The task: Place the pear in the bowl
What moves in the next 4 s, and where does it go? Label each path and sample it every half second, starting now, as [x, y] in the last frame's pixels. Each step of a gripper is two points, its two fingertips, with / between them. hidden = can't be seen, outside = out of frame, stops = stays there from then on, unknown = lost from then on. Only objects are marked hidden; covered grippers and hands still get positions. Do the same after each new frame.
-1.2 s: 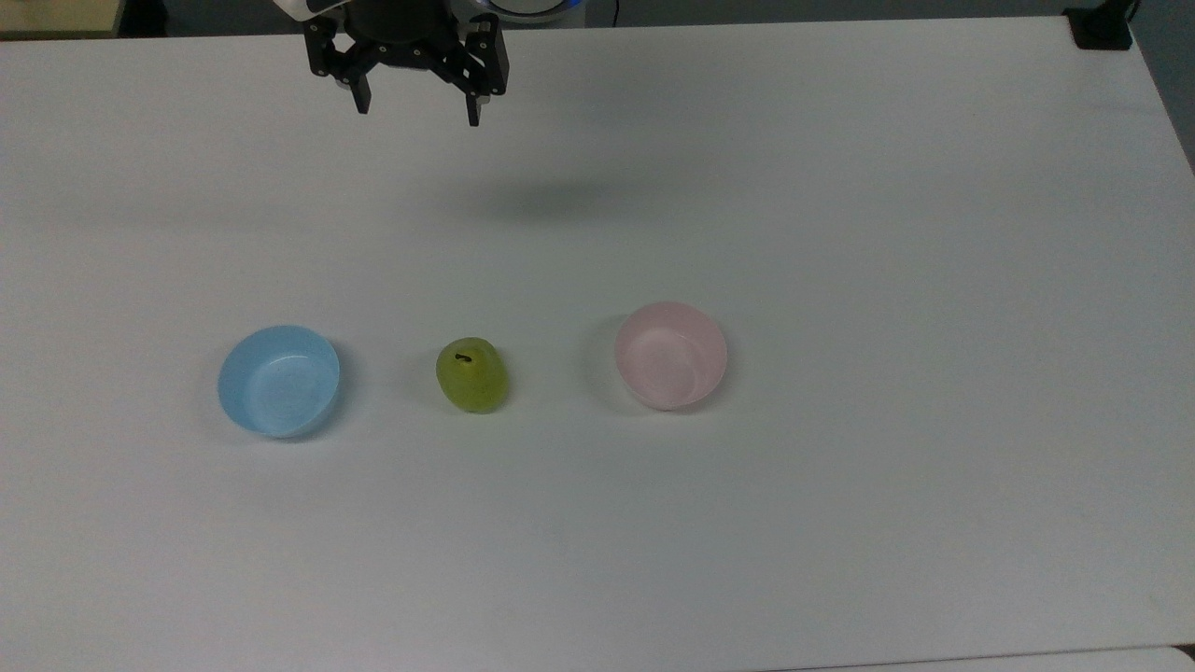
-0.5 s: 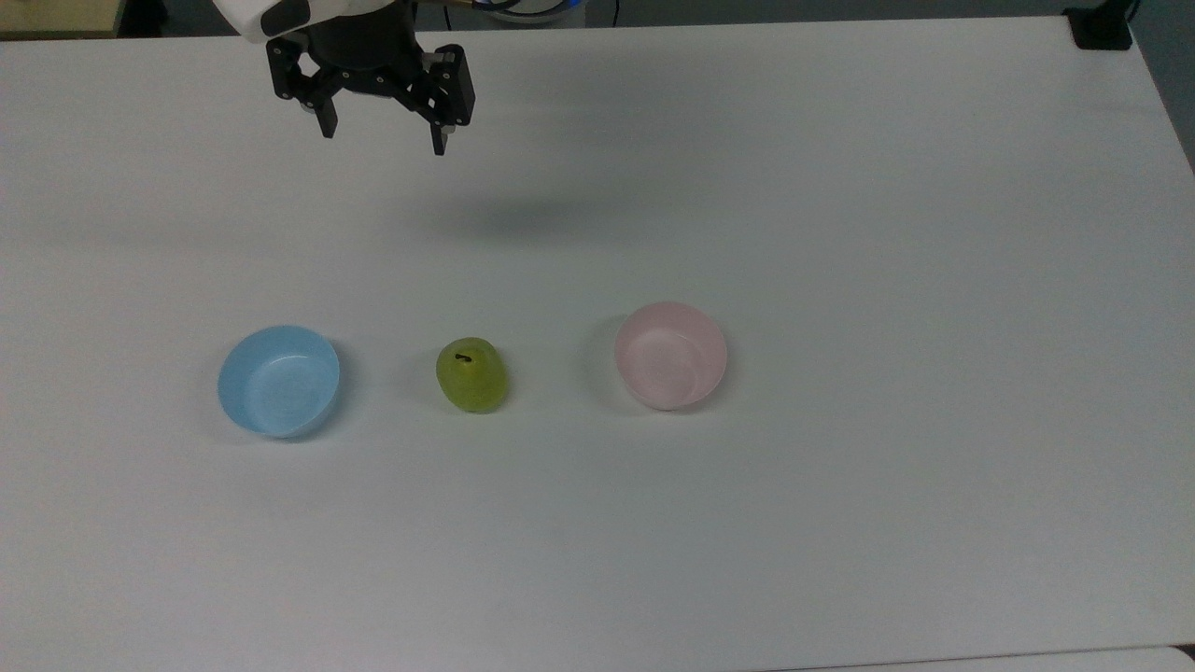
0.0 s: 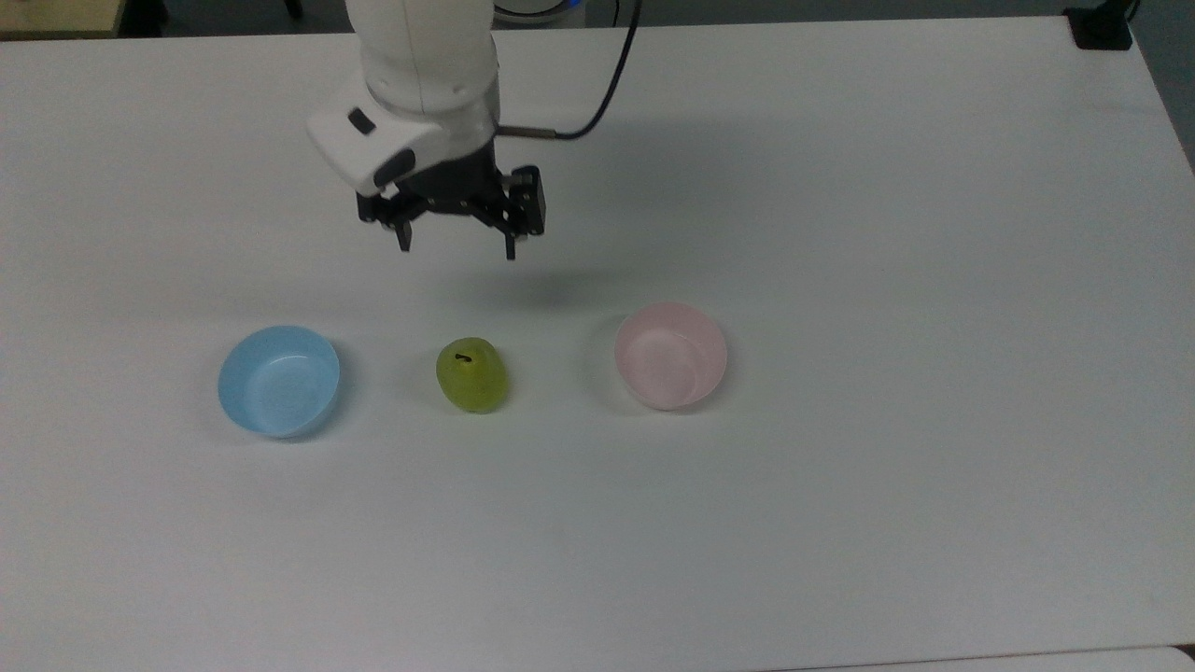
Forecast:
green pear: [472, 375] [472, 375] [470, 376] [470, 368] [505, 334] [655, 334] [682, 354] stops
gripper: [411, 244]/[506, 251] [421, 339]/[509, 341] [432, 372]/[500, 371] [423, 355]/[492, 356] [468, 326]/[541, 324] [633, 324]/[701, 315] [654, 355]/[714, 344] [635, 345]/[722, 336] [478, 193]/[577, 197]

